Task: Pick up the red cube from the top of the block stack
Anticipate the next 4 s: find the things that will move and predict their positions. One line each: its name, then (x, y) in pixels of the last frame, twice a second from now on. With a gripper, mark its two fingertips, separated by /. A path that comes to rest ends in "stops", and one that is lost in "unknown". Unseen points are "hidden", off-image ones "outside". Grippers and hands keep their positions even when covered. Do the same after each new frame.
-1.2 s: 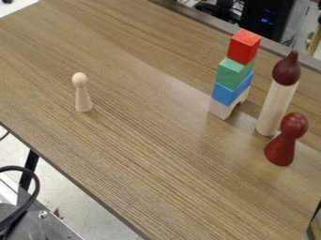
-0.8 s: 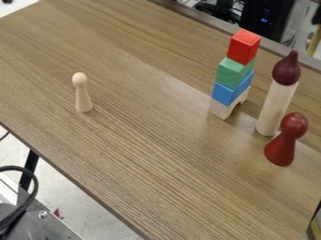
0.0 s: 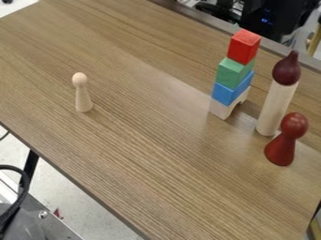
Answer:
red cube: (244, 47) (244, 47) (245, 47) (249, 49) (249, 52) (241, 50) (192, 32) (144, 18) (134, 40)
green rectangular block: (235, 70) (235, 70) (234, 70) (234, 70) (236, 71) (231, 71) (201, 78) (173, 85) (173, 85)
maroon onion-shaped dome: (287, 69) (287, 69) (287, 69) (291, 69) (301, 83) hidden hidden hidden hidden
black robot gripper: (238, 12)/(273, 36) (231, 20)/(267, 44) (228, 33)/(264, 57) (227, 50)/(261, 73) (227, 59)/(254, 78) (222, 58)/(246, 73) (173, 41)/(199, 55) (125, 29)/(151, 42) (119, 51)/(142, 60)

